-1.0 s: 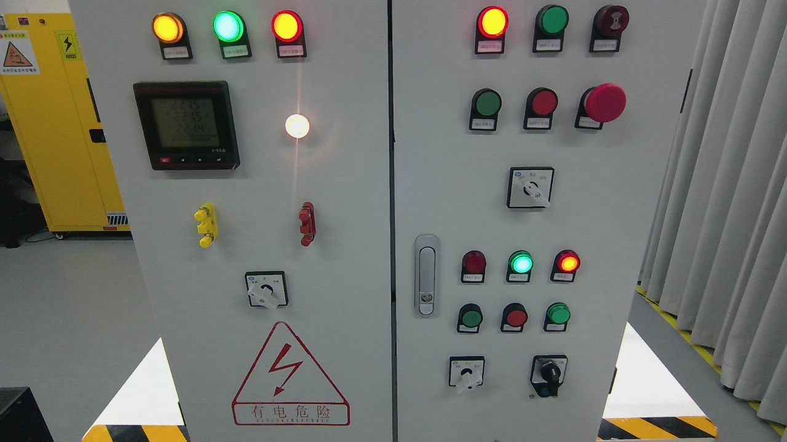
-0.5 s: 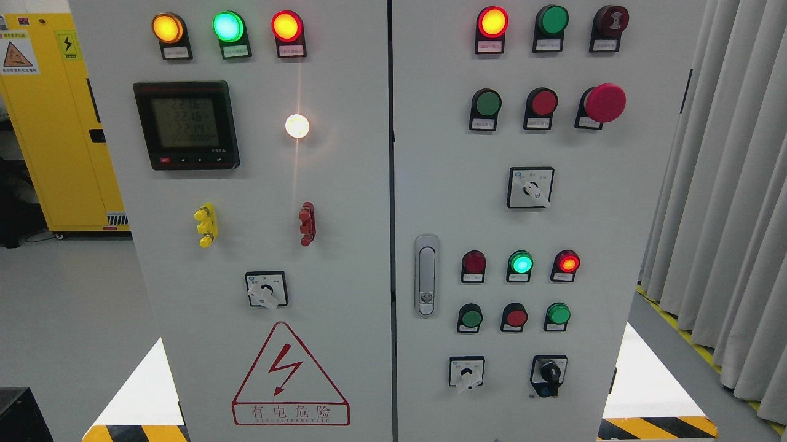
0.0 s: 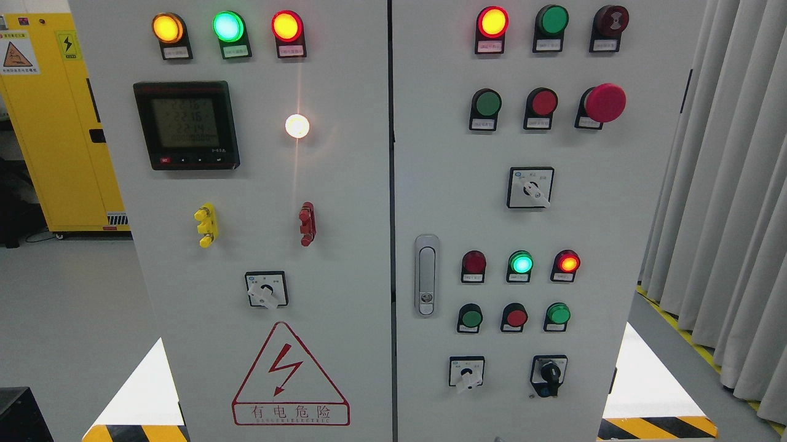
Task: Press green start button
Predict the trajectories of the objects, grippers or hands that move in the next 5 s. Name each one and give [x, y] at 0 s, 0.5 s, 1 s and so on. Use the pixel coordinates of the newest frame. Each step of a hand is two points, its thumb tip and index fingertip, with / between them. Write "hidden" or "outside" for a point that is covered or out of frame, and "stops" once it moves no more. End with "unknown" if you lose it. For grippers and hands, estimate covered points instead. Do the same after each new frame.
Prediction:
right robot hand: outside outside [489, 441]/[482, 424] [491, 441]/[487, 378] [487, 414]/[485, 349] [487, 395]/[482, 332] [486, 387]/[481, 327] [480, 383]/[474, 324] [476, 380]/[470, 323] stops

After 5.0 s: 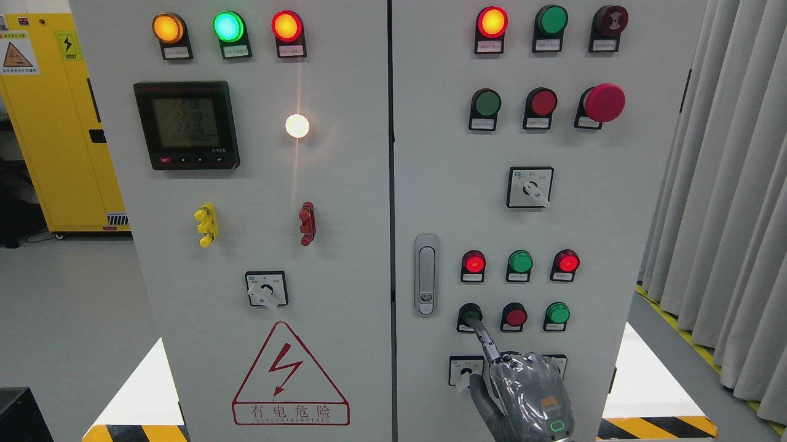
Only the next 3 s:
right robot hand: [475, 376]/[469, 319] [471, 377]/[465, 320] [471, 376]/[465, 319] [478, 377]/[476, 322] [483, 379]/[481, 322] [488, 396]/[498, 334] [485, 419]/[498, 355]

